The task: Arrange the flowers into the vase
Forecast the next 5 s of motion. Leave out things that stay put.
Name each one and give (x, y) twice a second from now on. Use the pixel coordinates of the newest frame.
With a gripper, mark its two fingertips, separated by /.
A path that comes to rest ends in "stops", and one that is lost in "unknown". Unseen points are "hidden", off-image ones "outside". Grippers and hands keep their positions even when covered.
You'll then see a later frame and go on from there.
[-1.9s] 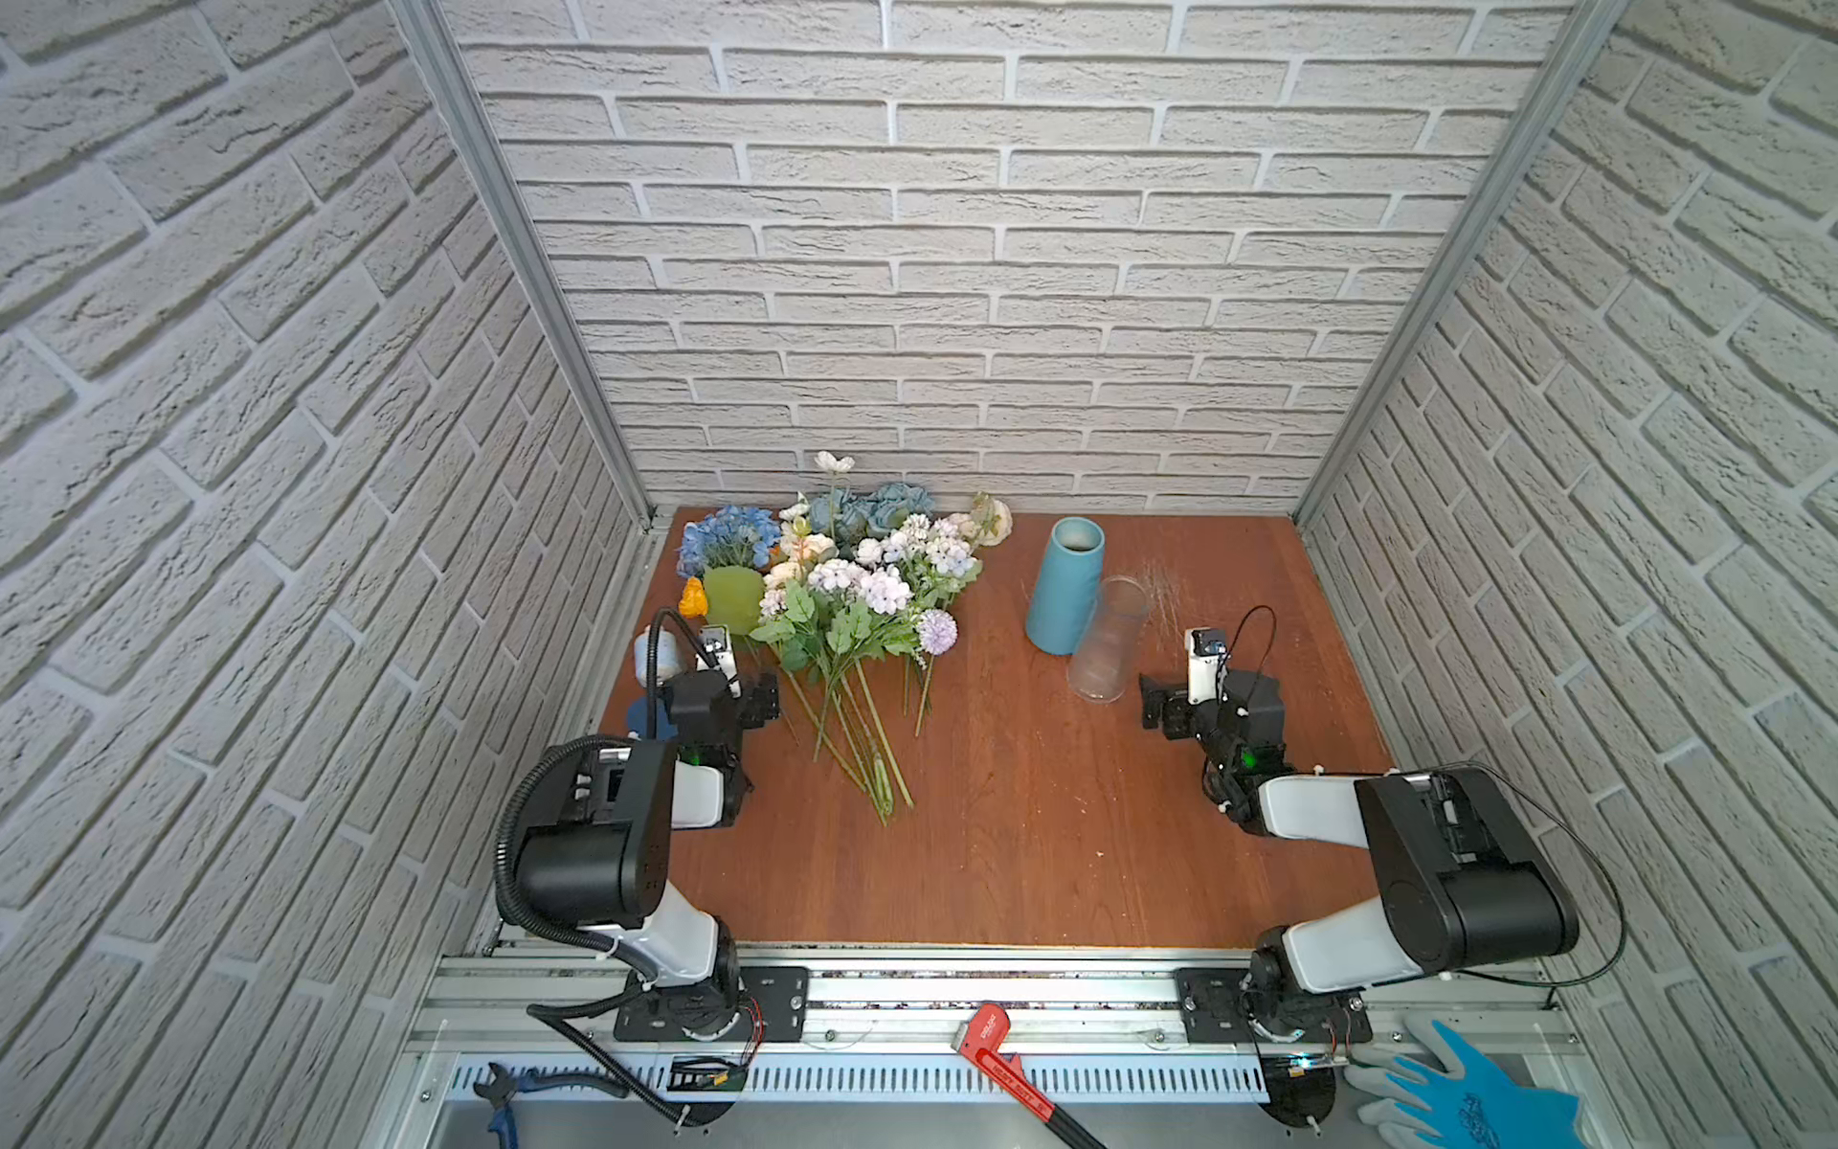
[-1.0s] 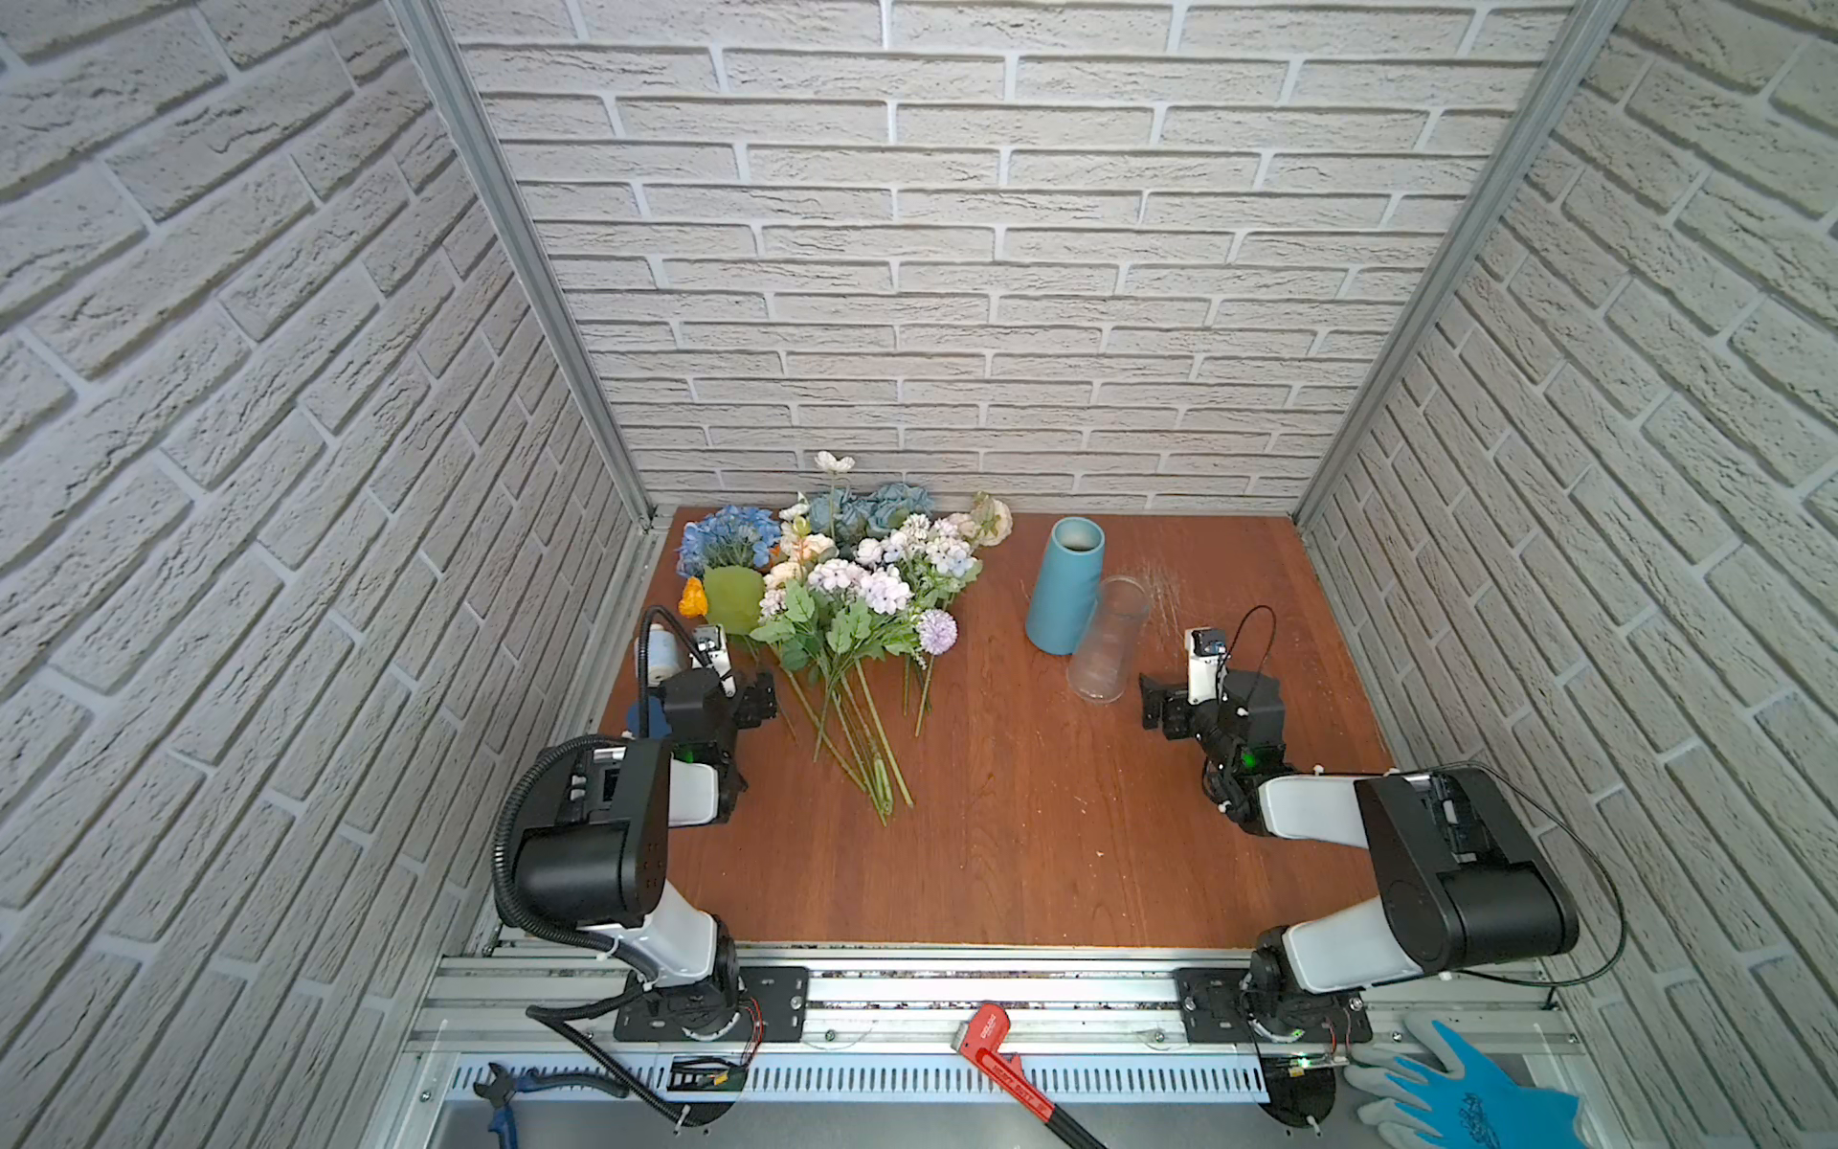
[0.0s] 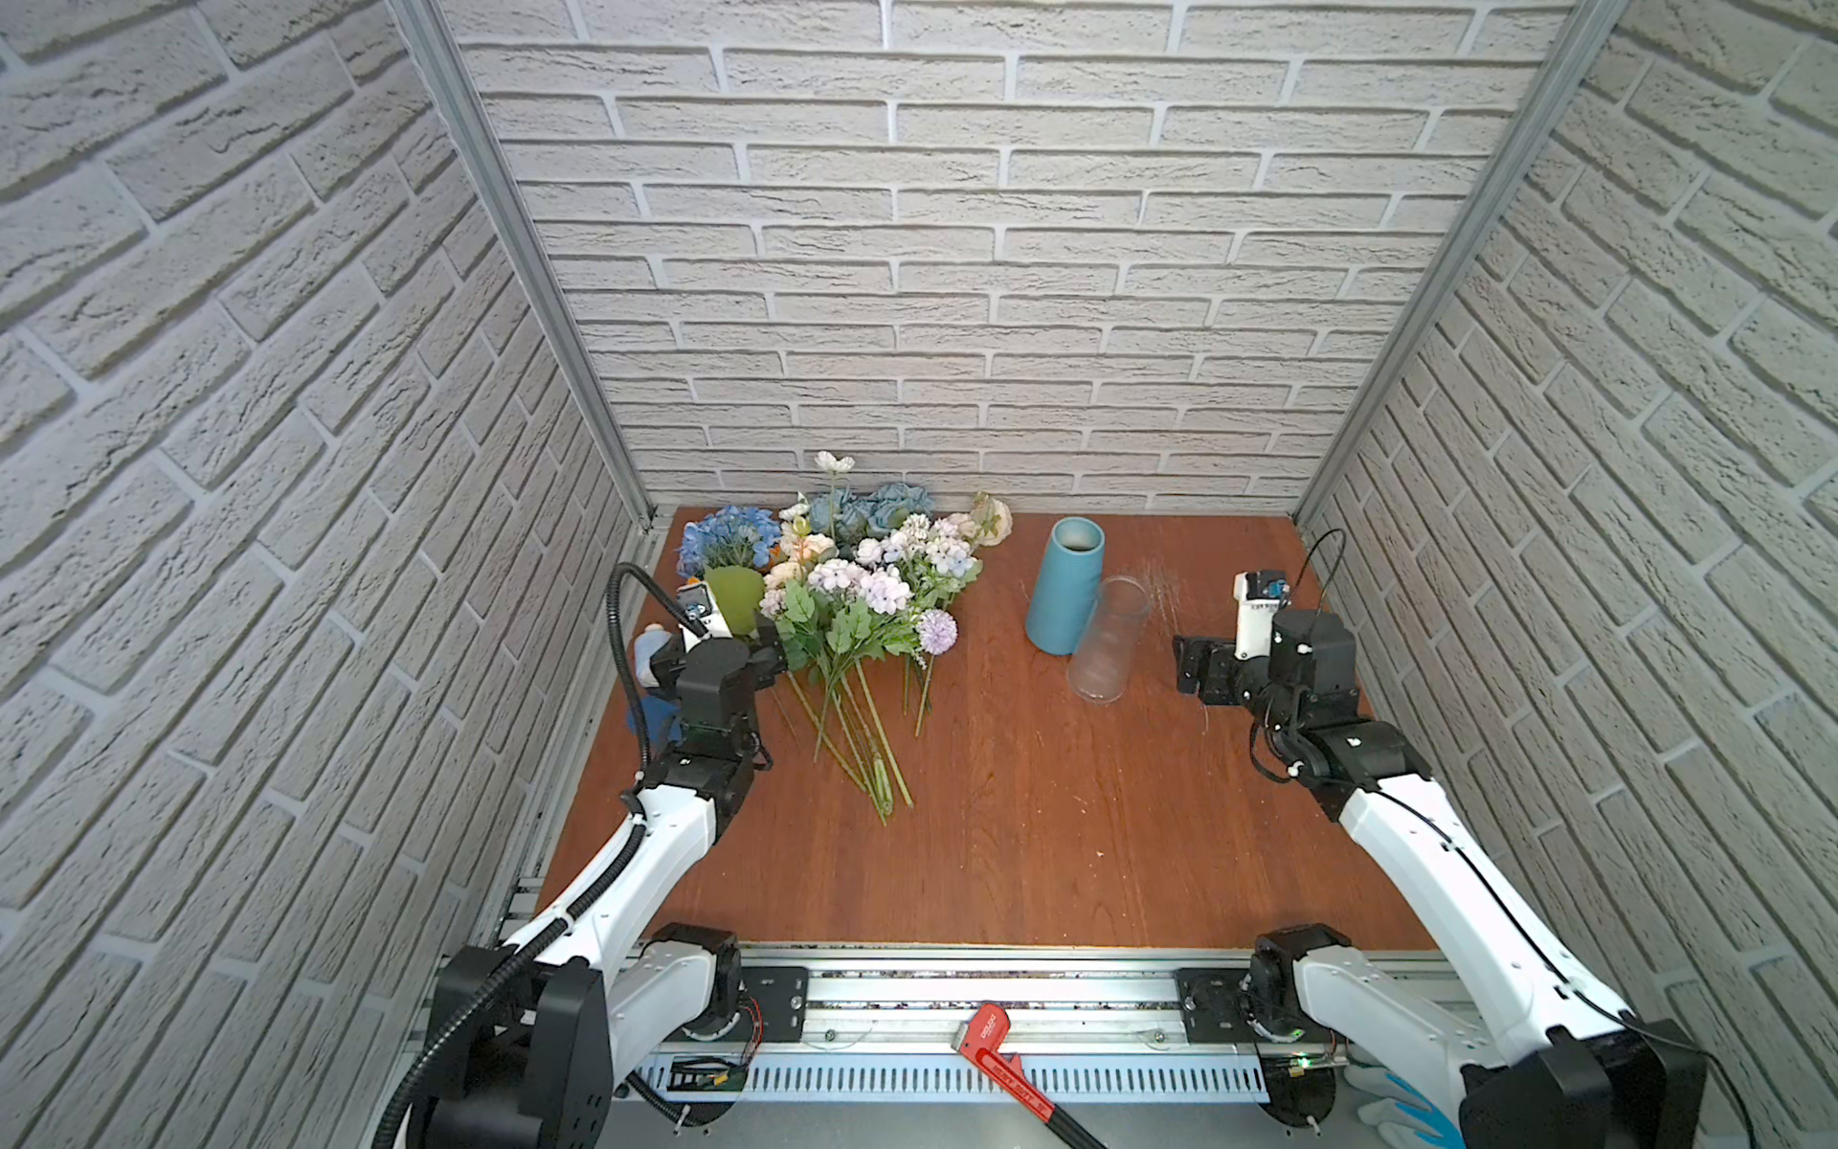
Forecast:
pink and lilac flower bunch: (856, 615) (856, 615) (856, 615) (856, 615) (856, 615) (852, 603) (855, 547) (895, 510) (956, 504) (972, 505) (987, 492)
robot's left gripper: (685, 639)/(754, 613) (767, 687)/(818, 671) (809, 724)/(832, 719) (817, 702)/(831, 700) (820, 710)/(832, 708) (827, 712)/(830, 711) (829, 644)/(832, 643) (895, 593)/(897, 593) (956, 621)/(959, 621) (959, 620)/(961, 621) (934, 615)/(982, 635)
robot's right gripper: (1176, 639)/(1242, 641) (1065, 635)/(1133, 618) (944, 680)/(1003, 660) (928, 687)/(986, 672) (927, 682)/(986, 667) (927, 682)/(986, 666) (929, 658)/(983, 644) (914, 631)/(945, 612) (922, 605)/(942, 592) (938, 597)/(941, 595) (956, 584)/(958, 583)

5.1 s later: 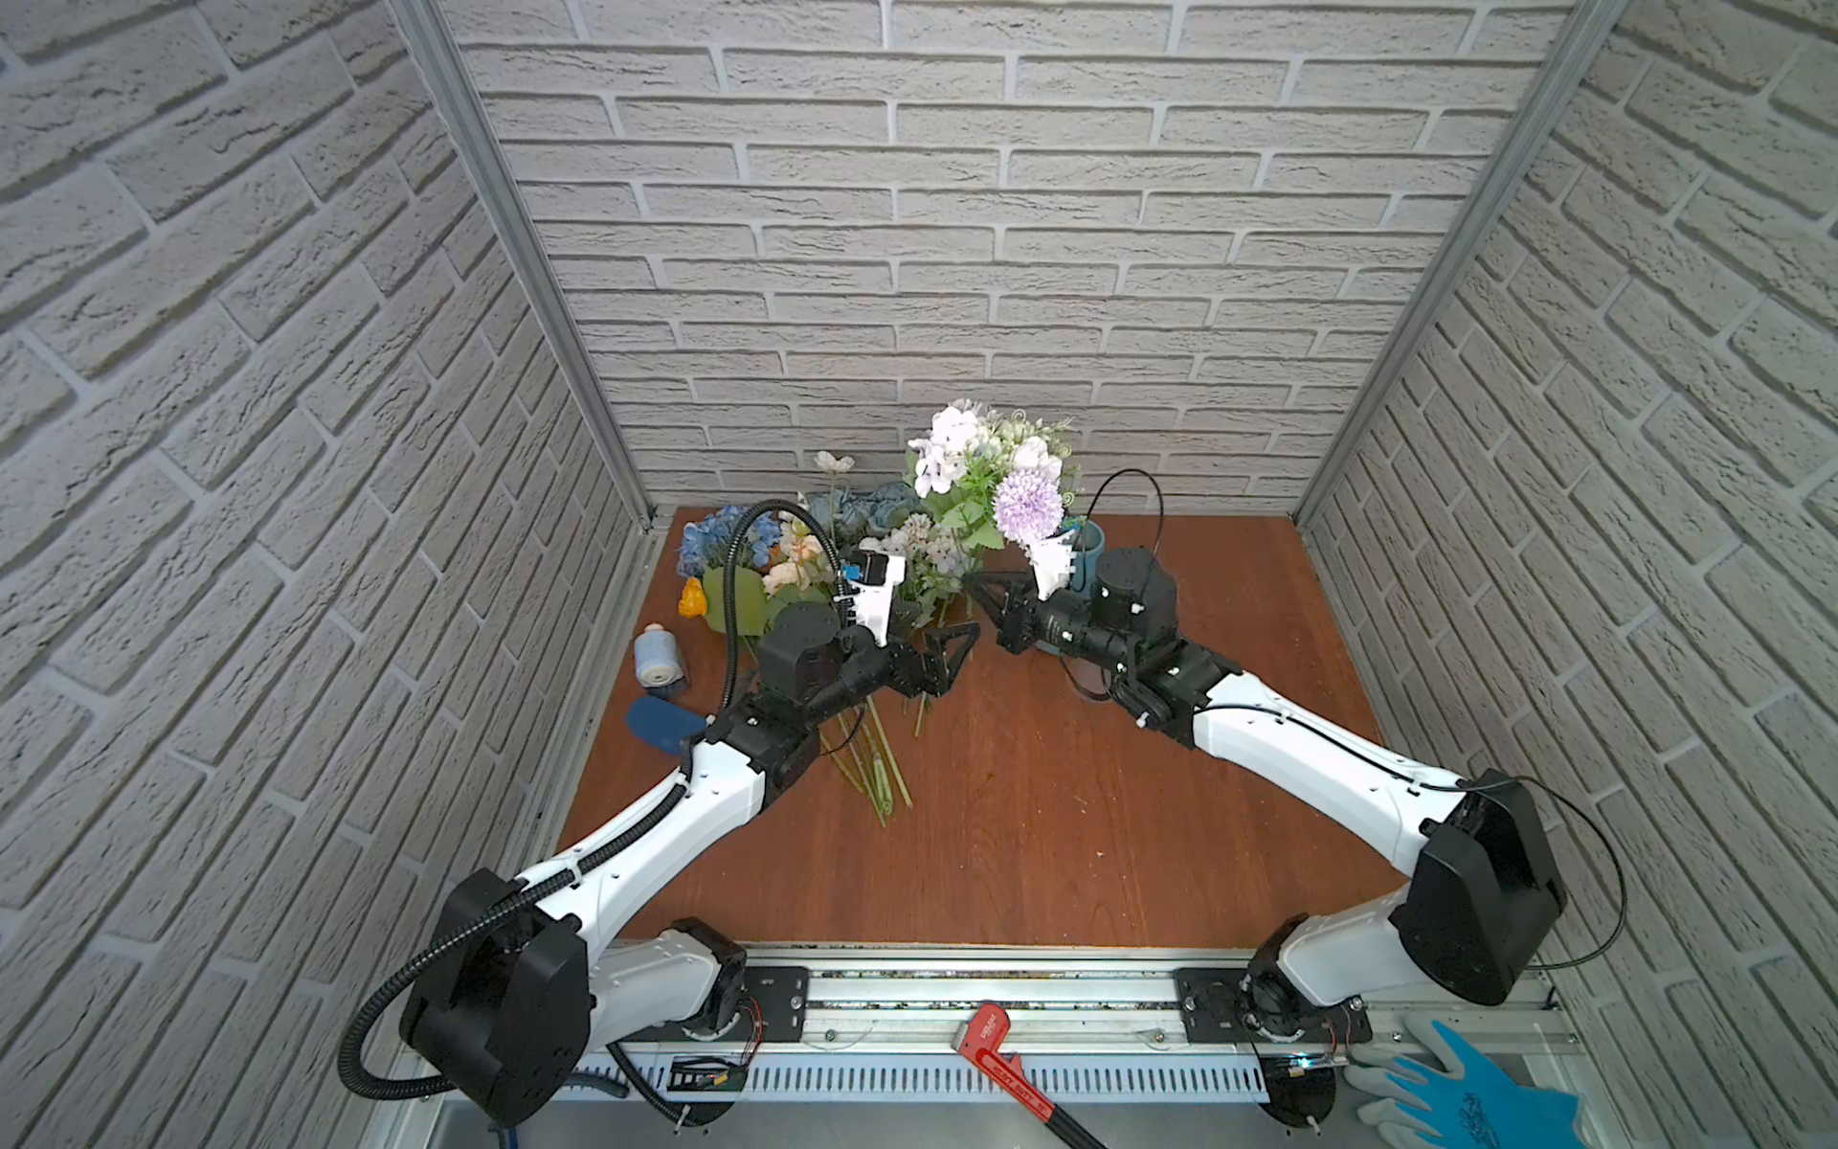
pink and lilac flower bunch: (991, 488) (1046, 432) (1055, 446) (1060, 464) (1060, 489) (1060, 504) (1068, 516) stops
robot's left gripper: (926, 612)/(977, 629) (901, 631)/(958, 631) (899, 636)/(956, 634) (901, 641)/(957, 639) (905, 642)/(961, 639) (906, 643)/(961, 639) (853, 614)/(910, 604) (779, 643)/(834, 618) (771, 668)/(825, 638) (711, 728)/(754, 679) (723, 723)/(764, 675)
robot's right gripper: (967, 577)/(970, 575) (1049, 481)/(1052, 479) (1061, 472)/(1064, 470) (1066, 528)/(1069, 527) (1061, 536)/(1086, 528) (1069, 537)/(1096, 527) (1077, 601)/(1111, 586) (969, 694)/(1002, 680) (922, 708)/(961, 698) (844, 719)/(867, 710) (834, 717)/(849, 711)

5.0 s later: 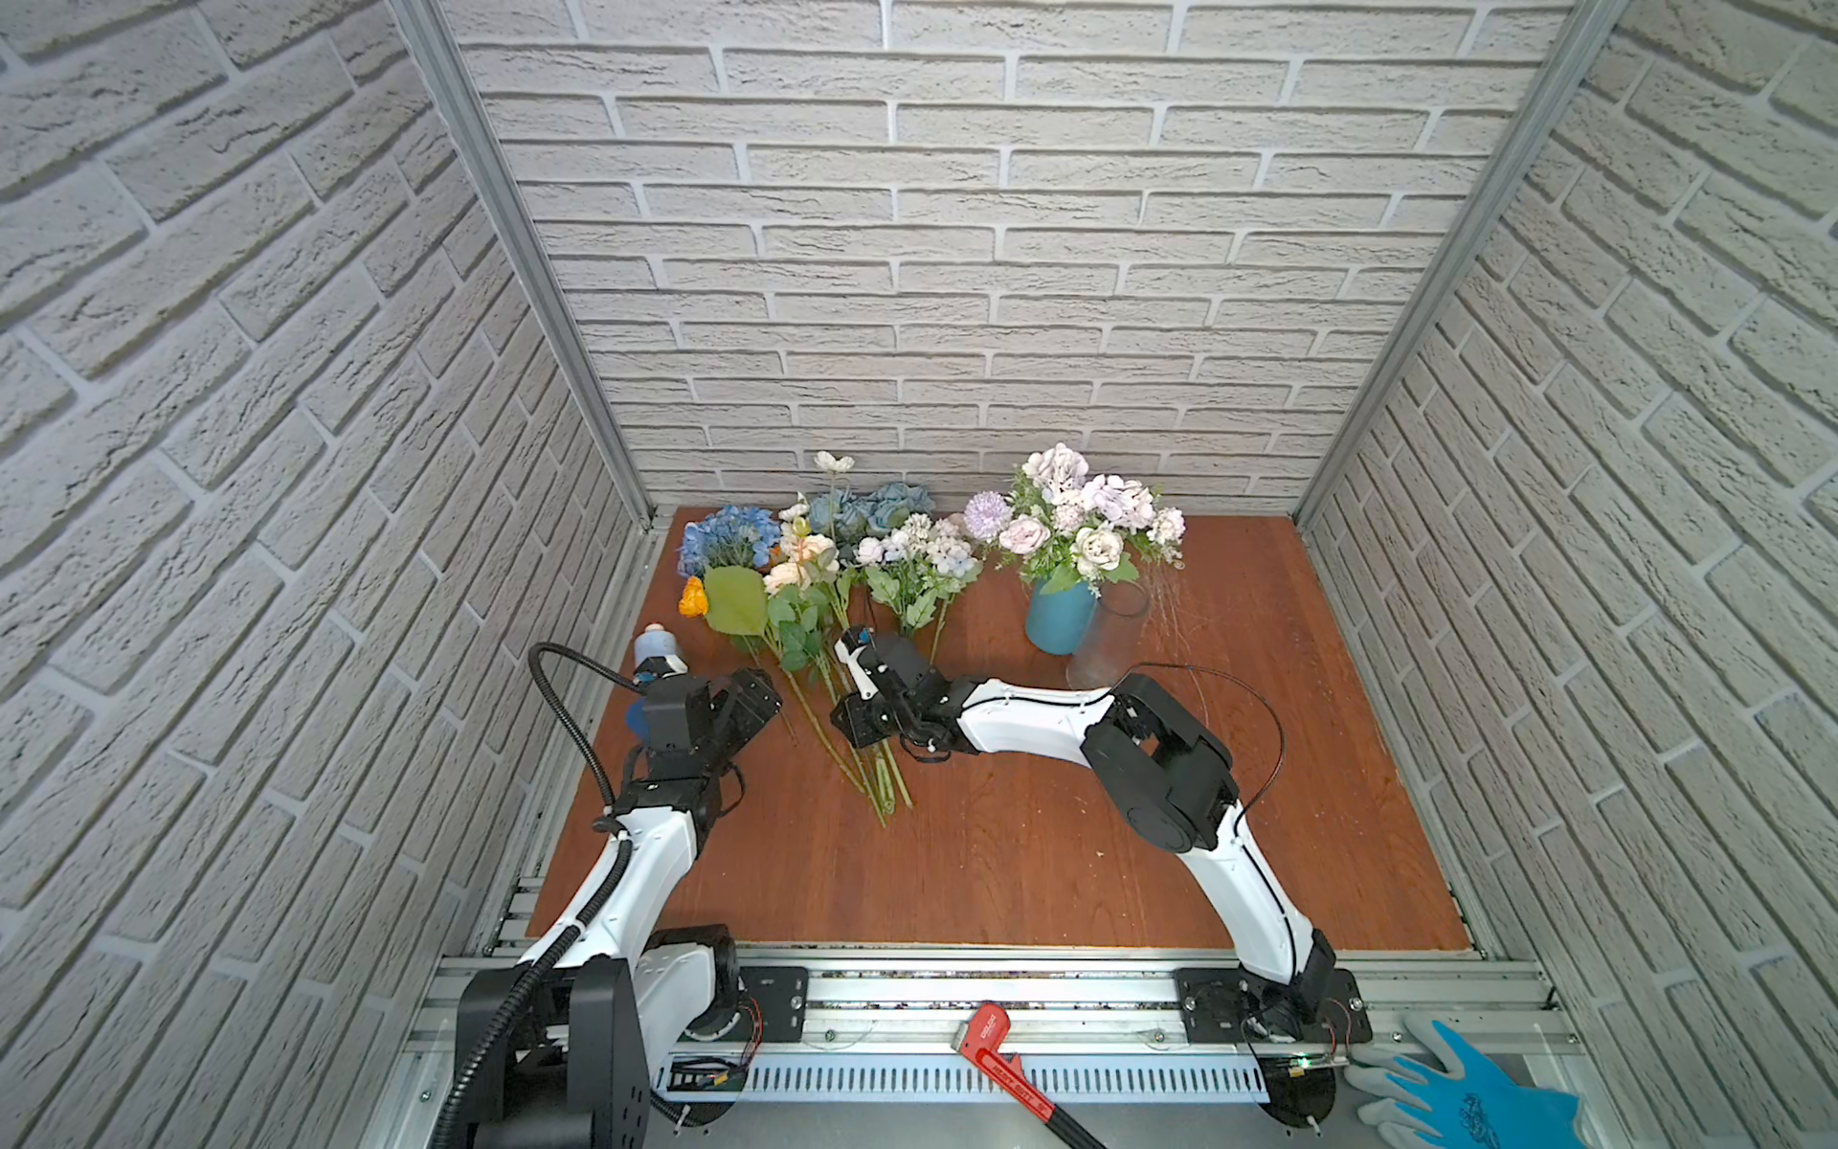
cream rose stem: (818, 626) (818, 629) (818, 632) (818, 632) (820, 632) (821, 633) (835, 597) (870, 502) (890, 464) (889, 489) (887, 483)
robot's left gripper: (723, 723)/(764, 675) (719, 716)/(760, 669) (719, 712)/(759, 665) (733, 708)/(772, 662) (741, 705)/(779, 661) (747, 705)/(786, 662) (743, 662)/(782, 625) (825, 629)/(864, 619) (888, 561)/(910, 569) (934, 562)/(943, 565) (941, 559)/(943, 560)
robot's right gripper: (834, 717)/(849, 711) (842, 712)/(842, 712) (877, 702)/(877, 702) (837, 719)/(851, 713) (844, 724)/(859, 718) (849, 724)/(851, 723) (867, 666)/(869, 666) (912, 620)/(914, 620) (956, 606)/(958, 604) stops

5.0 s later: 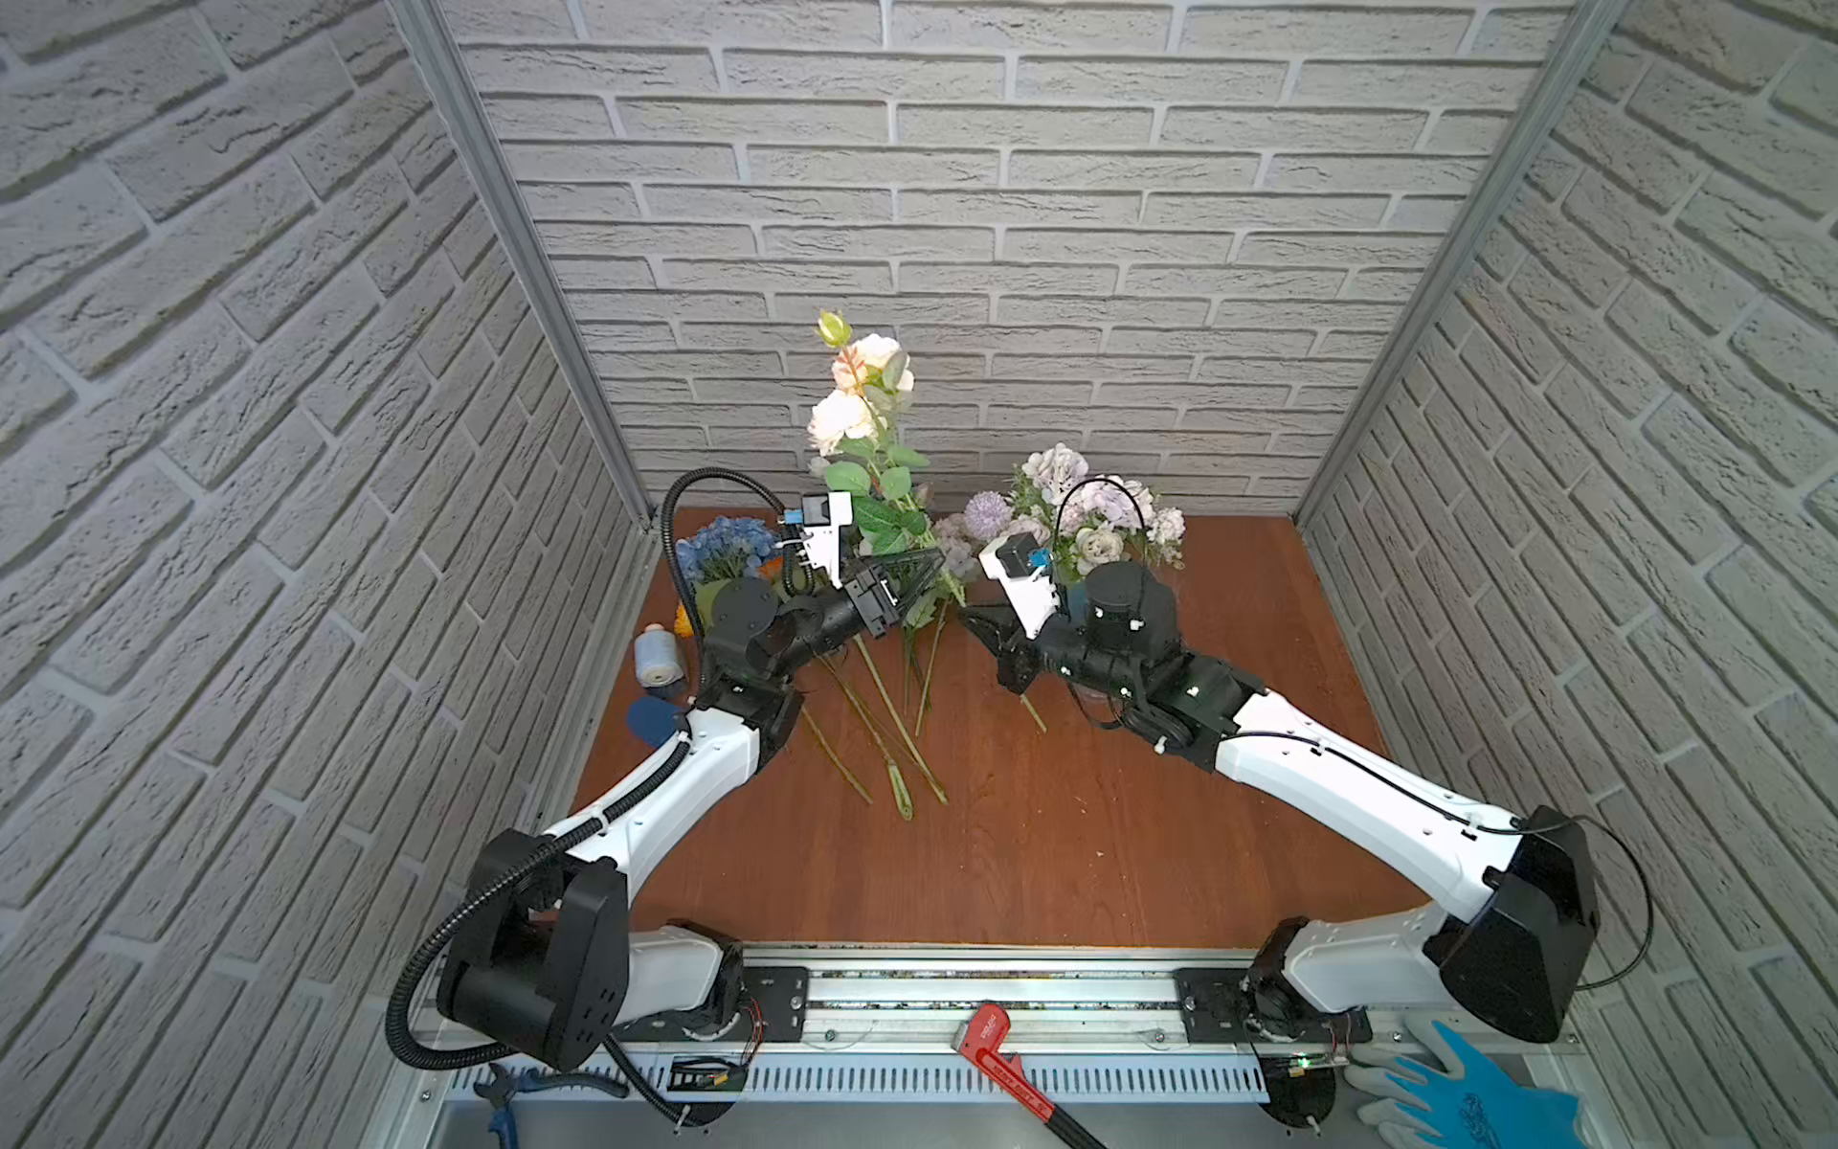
cream rose stem: (887, 483) (887, 488) (922, 497) (999, 478) (1063, 425) (1106, 435) (1109, 421) (1103, 402) (1108, 408) (1113, 414) (1117, 425)
robot's left gripper: (941, 559)/(943, 560) (943, 560)/(944, 560) (981, 575)/(983, 576) (1042, 573)/(1045, 574) (1093, 498)/(1096, 500) (1099, 498)/(1102, 500) (1099, 482)/(1102, 485) (1087, 460)/(1091, 463) (1093, 456)/(1097, 459) (1089, 455)/(1092, 457) (1094, 491)/(1097, 493)
robot's right gripper: (958, 613)/(960, 611) (958, 615)/(961, 611) (1025, 612)/(1068, 588) (1155, 581)/(1206, 583) (1212, 586)/(1264, 599) (1205, 589)/(1254, 601) (1196, 590)/(1244, 602) (1192, 590)/(1240, 602) stops

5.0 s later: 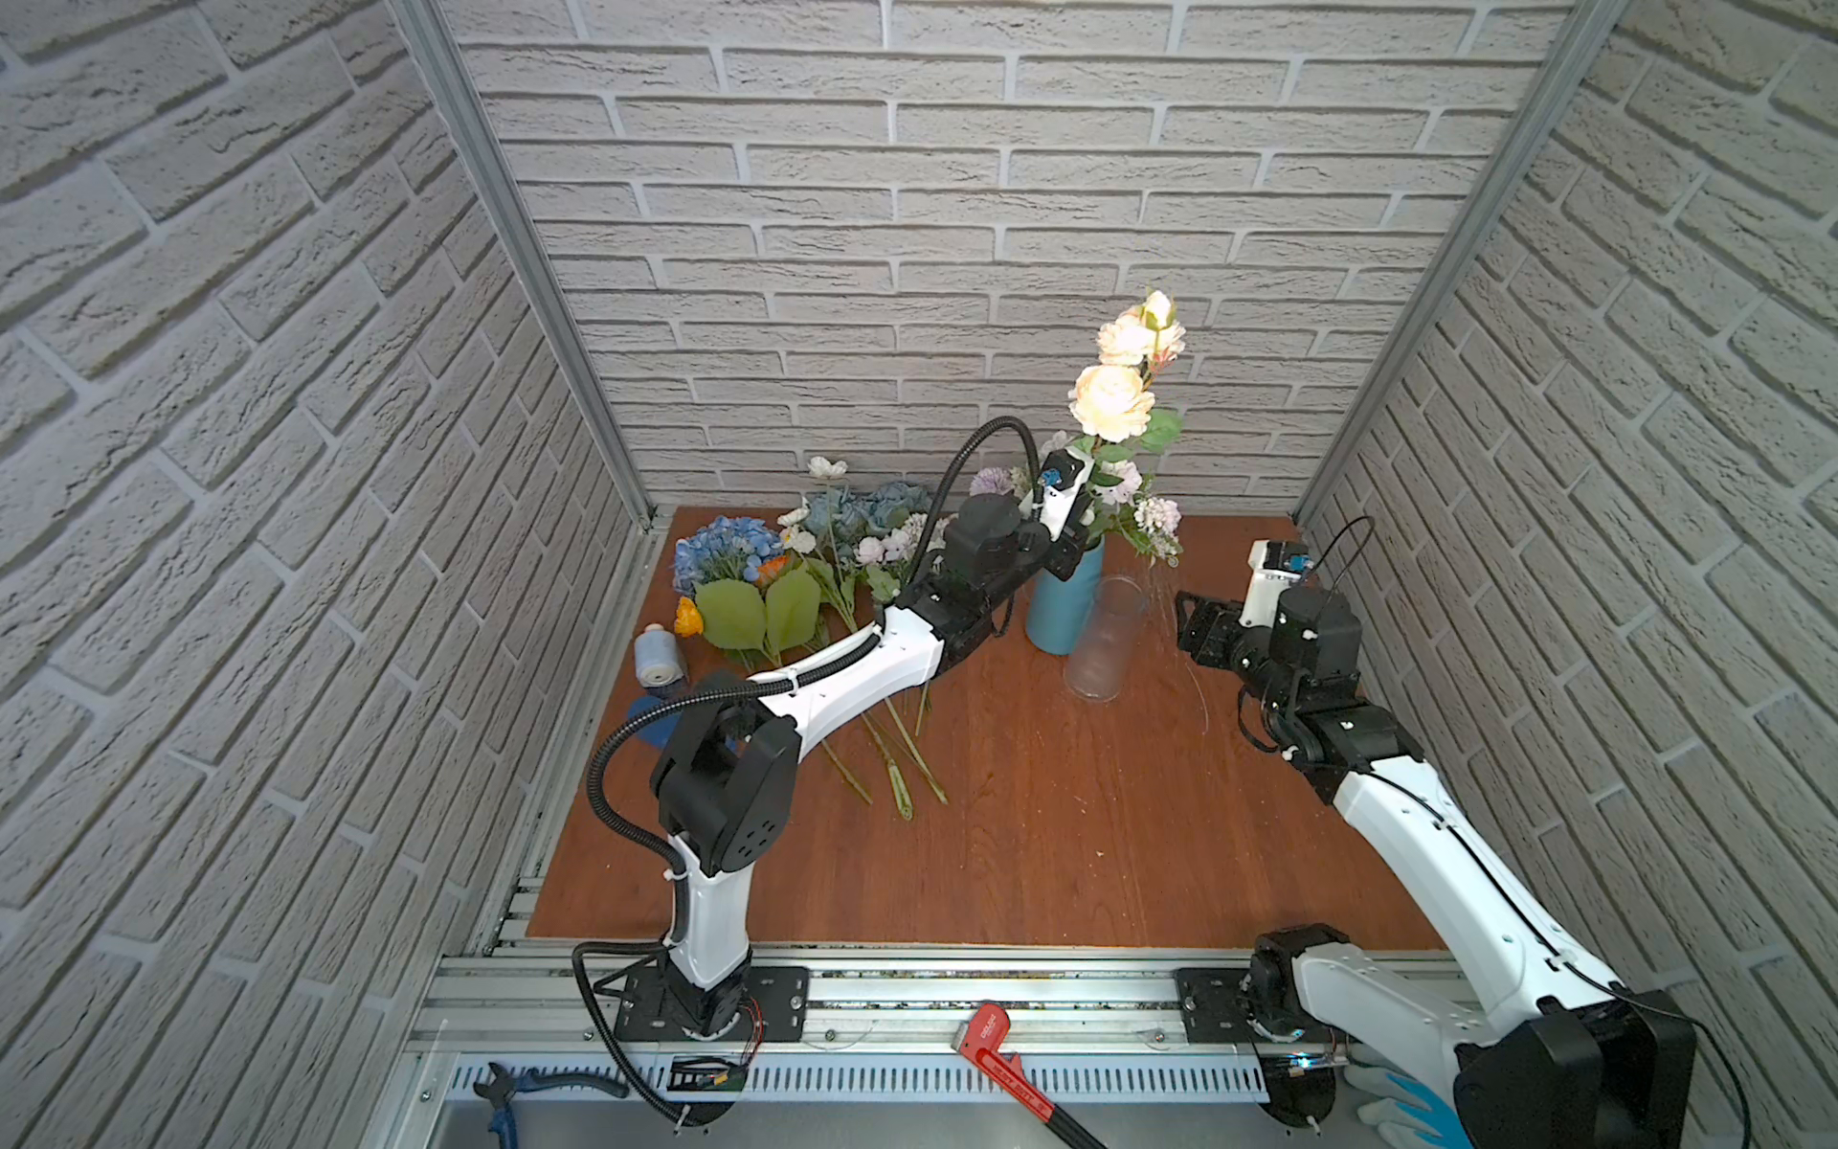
pink and lilac flower bunch: (1071, 506) (1068, 503) (1068, 503) (1068, 503) (1060, 506) (1052, 508) (1048, 508) (1048, 508) (1030, 531) stops
cream rose stem: (1117, 425) (1137, 531) (1131, 523) (1131, 523) (1130, 524) (1128, 526) (1125, 527) (1123, 521) (1079, 580) (1045, 608) (1044, 597)
teal vase: (1065, 586) (1065, 586) (1065, 586) (1065, 586) (1059, 589) (1051, 592) (1043, 595) (1043, 595) (1036, 604) (1028, 610) (1024, 619)
robot's left gripper: (1094, 491)/(1097, 493) (1069, 515)/(1131, 556) (998, 548)/(1064, 579) (980, 589)/(1038, 615) (1002, 560)/(1050, 586) (1030, 541)/(1074, 568) (1040, 543)/(1078, 568) (1044, 538)/(1079, 562) (1027, 560)/(1065, 589) stops
robot's right gripper: (1182, 594)/(1229, 605) (1174, 593)/(1221, 603) (1184, 579)/(1227, 592) (1161, 536)/(1182, 547) (1104, 566)/(1119, 575) (1072, 585)/(1087, 592) (1065, 584)/(1080, 589) (1067, 585)/(1083, 590) (1118, 547)/(1139, 553) (1143, 536)/(1167, 542) (1141, 547)/(1166, 553)

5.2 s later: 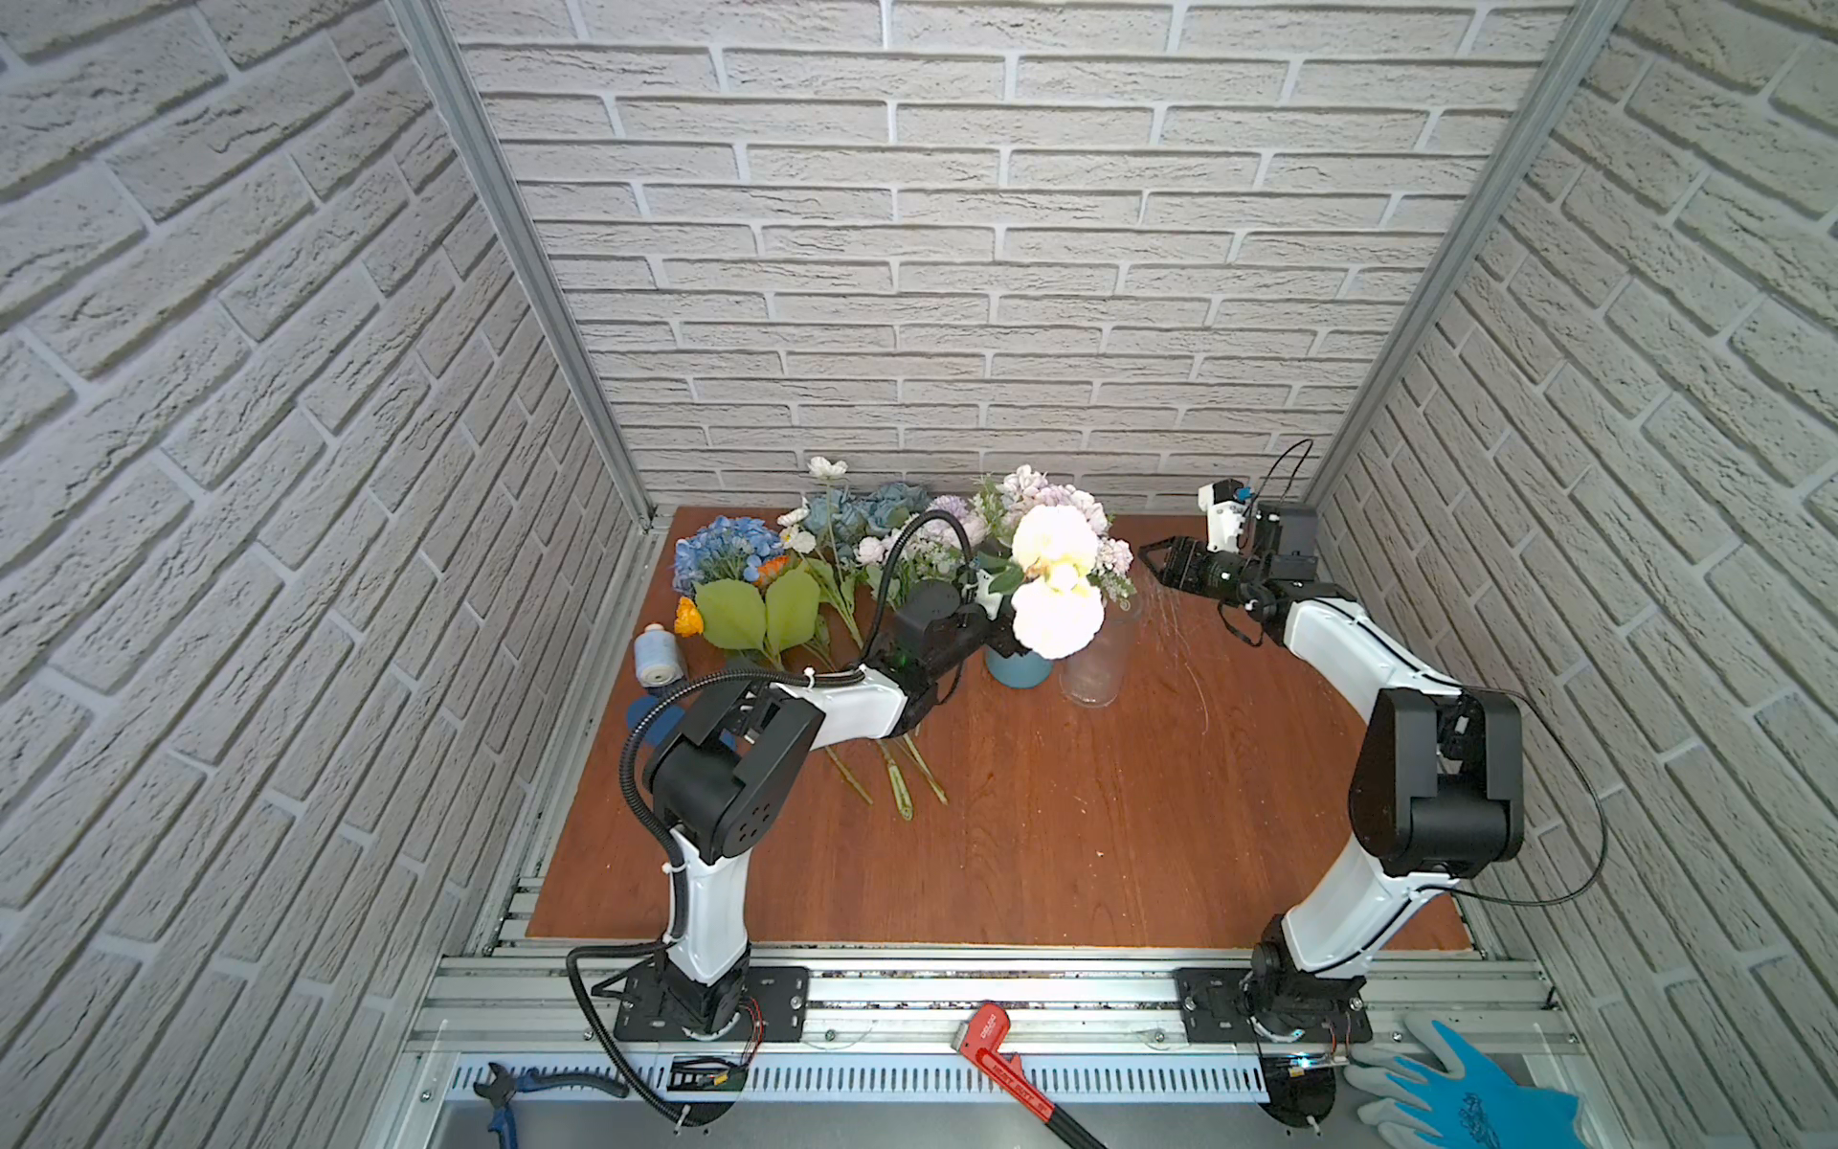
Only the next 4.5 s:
pink and lilac flower bunch: (1028, 543) (1045, 549) (1051, 591) (1043, 612) (1048, 607) (1037, 613) stops
cream rose stem: (1051, 586) (1074, 609) (1074, 639) (1074, 678) (1040, 668) (1052, 673) stops
teal vase: (1022, 623) (1037, 646) (1035, 694) (1025, 707) stops
robot's left gripper: (1020, 568)/(1061, 596) (1031, 581)/(1074, 614) (1029, 641)/(1073, 676) (1021, 637)/(1074, 678) (1016, 615)/(1074, 661) (959, 650)/(1020, 688) (798, 646)/(866, 642) (696, 652)/(753, 622) (786, 620)/(826, 602) (840, 601)/(874, 583)
robot's right gripper: (1141, 550)/(1165, 556) (1141, 556)/(1165, 562) (1153, 553)/(1179, 559) (1167, 547)/(1200, 553) (1180, 535)/(1215, 542) (1176, 522)/(1212, 526) (1165, 527)/(1201, 530) (1172, 551)/(1212, 557) (1173, 607)/(1214, 618) (1175, 604)/(1216, 614)

